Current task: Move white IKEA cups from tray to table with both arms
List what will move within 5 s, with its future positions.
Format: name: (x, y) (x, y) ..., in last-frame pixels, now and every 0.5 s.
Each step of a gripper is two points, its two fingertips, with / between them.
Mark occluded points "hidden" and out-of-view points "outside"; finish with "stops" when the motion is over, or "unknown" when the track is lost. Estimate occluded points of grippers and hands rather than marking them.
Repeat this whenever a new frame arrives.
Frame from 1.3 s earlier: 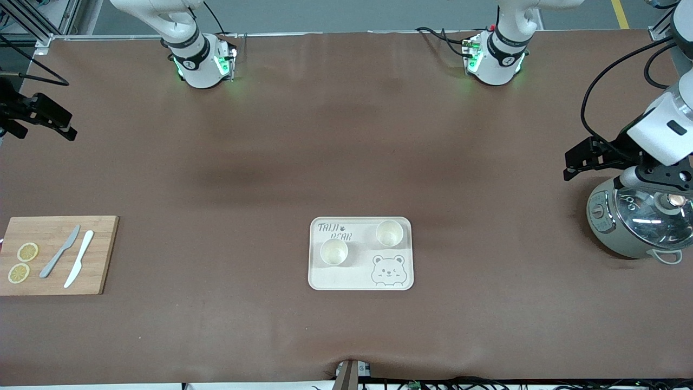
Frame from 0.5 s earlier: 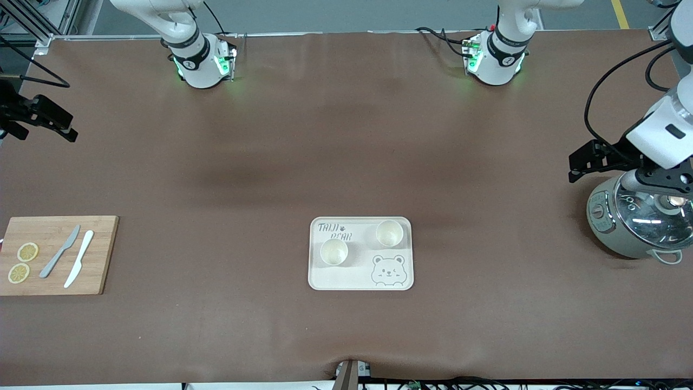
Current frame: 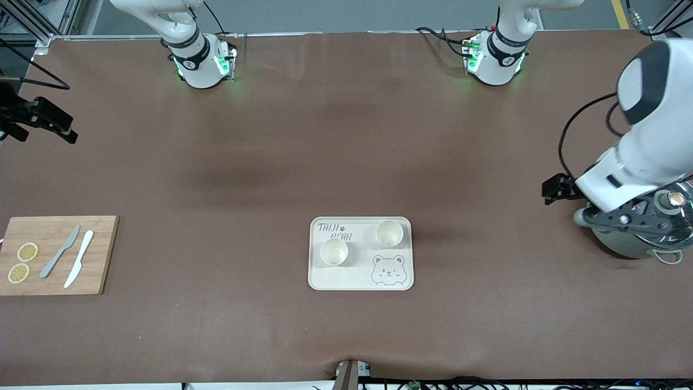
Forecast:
white cup: (389, 233) (389, 233) (389, 233) (389, 233) (389, 233) (389, 233) (389, 233) (390, 233) (391, 233) (400, 231) (429, 225)
robot's left gripper: (546, 202)/(590, 209) (500, 217)/(539, 224) (441, 223)/(477, 226) (412, 233)/(444, 234) (392, 236)/(423, 238) (386, 234)/(416, 236) (387, 234)/(416, 236) (388, 235)/(415, 236) (397, 236)/(402, 235) (403, 240)/(404, 240) (441, 237)/(442, 237)
robot's right gripper: (28, 138)/(74, 140) (31, 141)/(76, 144) (98, 173)/(136, 176) (154, 200)/(189, 206) (205, 220)/(239, 228) (232, 240)/(263, 248) (267, 243)/(298, 250) (284, 245)/(314, 251) (297, 248)/(326, 254) (301, 249)/(329, 254) (307, 246)/(335, 251)

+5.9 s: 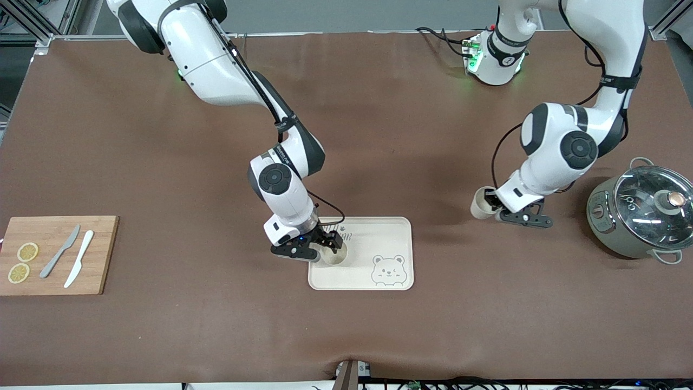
white cup: (335, 252) (335, 252) (335, 252) (340, 247) (339, 250) (289, 238) (229, 224) (172, 213) (180, 225) (187, 234) (187, 237)
robot's left gripper: (494, 208)/(495, 208) (500, 207)/(501, 207) (500, 209)/(501, 209) (497, 211)/(503, 212) (489, 209)/(515, 214) (501, 198)/(533, 204) (506, 230)/(541, 235) (512, 262)/(547, 265) (511, 279)/(546, 282) (526, 255)/(565, 258) (572, 171)/(620, 176)
robot's right gripper: (306, 247)/(334, 251) (310, 246)/(338, 250) (315, 248)/(337, 251) (325, 250)/(334, 251) (331, 255)/(332, 255) (286, 253)/(287, 253) (217, 226)/(218, 226) (160, 217)/(161, 217) (168, 230)/(169, 230) (177, 240)/(178, 239) (176, 241)/(180, 241)

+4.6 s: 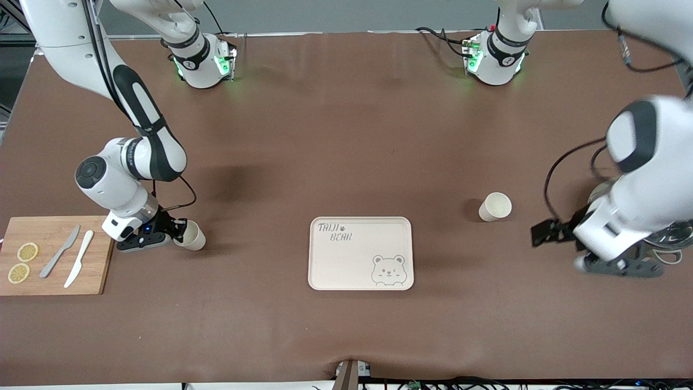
robot's left gripper: (534, 244)/(574, 248) (575, 165)/(624, 171) (574, 151)/(622, 156) (571, 146)/(618, 153) (546, 144)/(592, 149) (538, 142)/(584, 147) stops
robot's right gripper: (178, 240)/(179, 240) (174, 242)/(181, 241) (119, 241)/(150, 234) (13, 181)/(61, 175) (6, 157)/(54, 154) (1, 156)/(50, 155) (1, 156)/(50, 155) stops

